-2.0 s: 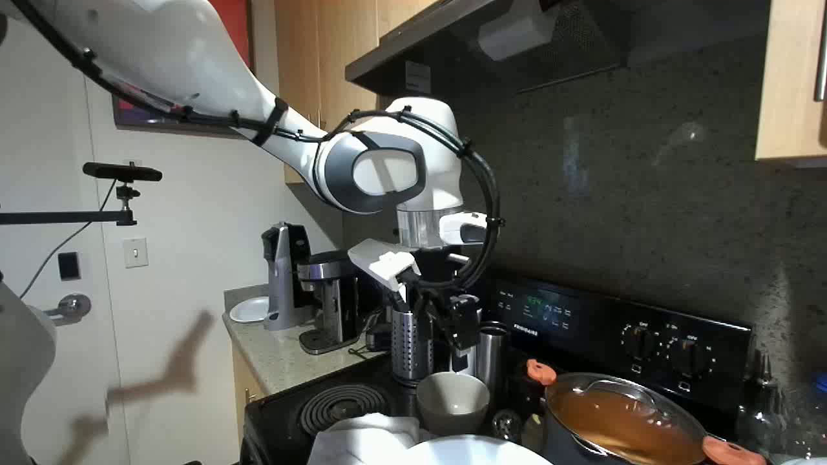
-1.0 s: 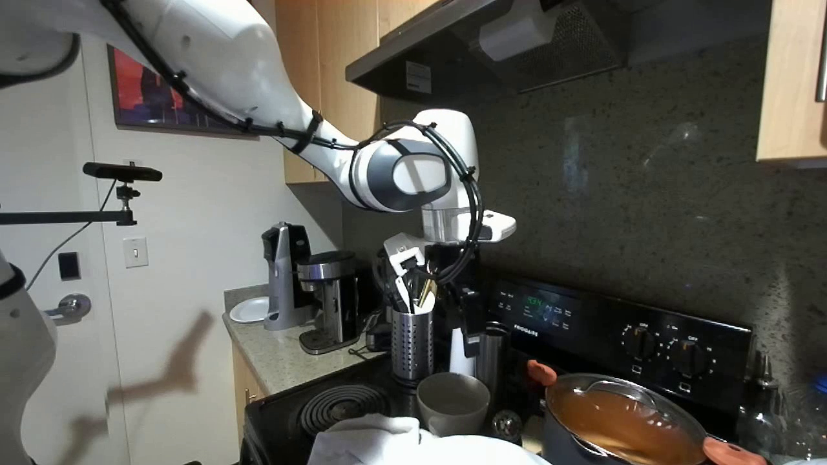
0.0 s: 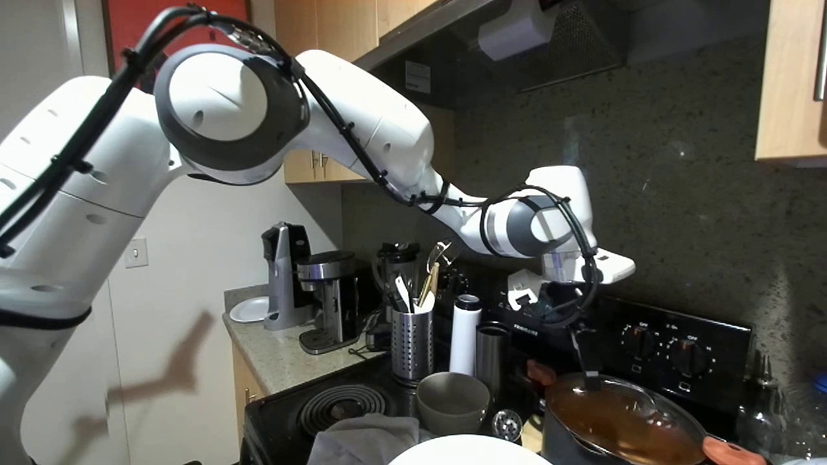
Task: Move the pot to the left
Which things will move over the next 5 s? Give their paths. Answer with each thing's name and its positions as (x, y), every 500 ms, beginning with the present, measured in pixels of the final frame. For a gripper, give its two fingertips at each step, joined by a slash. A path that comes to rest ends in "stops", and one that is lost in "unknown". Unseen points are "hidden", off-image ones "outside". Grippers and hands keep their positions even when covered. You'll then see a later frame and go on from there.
dark pot with orange handles and glass lid: (625, 447) (623, 446) (620, 445) (615, 443) (610, 440) (598, 429) (579, 416) (550, 402) (506, 393) (466, 384) (432, 371)
gripper: (593, 386)/(580, 359) (611, 400)/(603, 376) (603, 396)/(602, 389) (601, 393)/(601, 389) (595, 386)/(596, 382) (591, 371)/(592, 367) (579, 366)/(581, 362) (551, 349)/(553, 346) (507, 339)/(508, 336) (465, 331)/(467, 328) (434, 315)/(436, 313)

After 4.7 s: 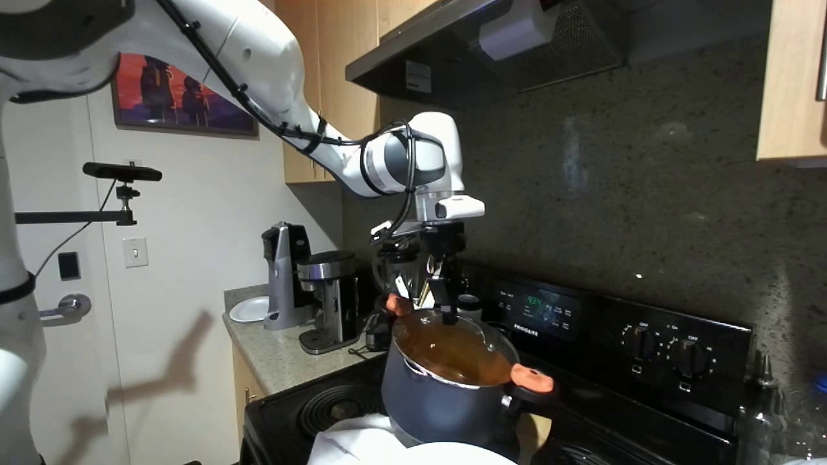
dark pot with orange handles and glass lid: (451, 377) (416, 366) (392, 366) (368, 366) (345, 366) (339, 370) (341, 376) (353, 379) (360, 384) stops
gripper: (452, 323)/(454, 320) (418, 312)/(420, 309) (394, 309)/(395, 307) (367, 312)/(368, 310) (352, 317)/(353, 314) (345, 322)/(345, 319) (345, 329)/(345, 326) (356, 329)/(356, 326) (357, 339)/(357, 336) (357, 334)/(355, 322) (360, 324)/(360, 306)

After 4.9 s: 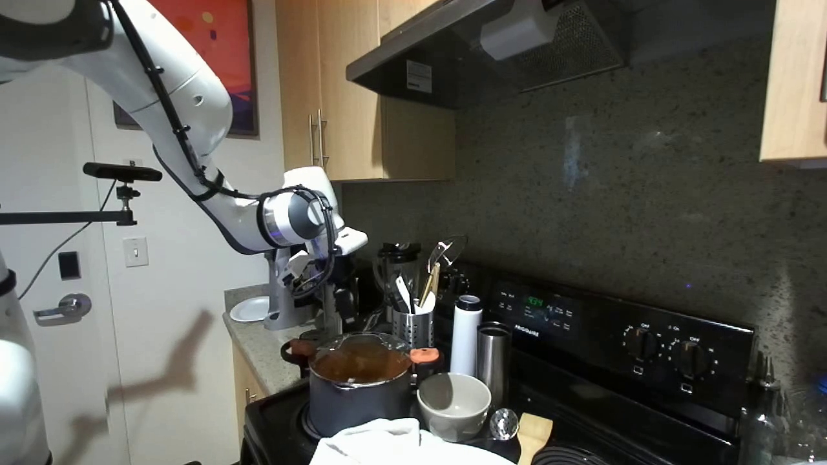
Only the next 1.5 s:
gripper: (356, 327)/(355, 310) (382, 313)/(382, 296) (402, 305)/(406, 290) (406, 307)/(412, 292)

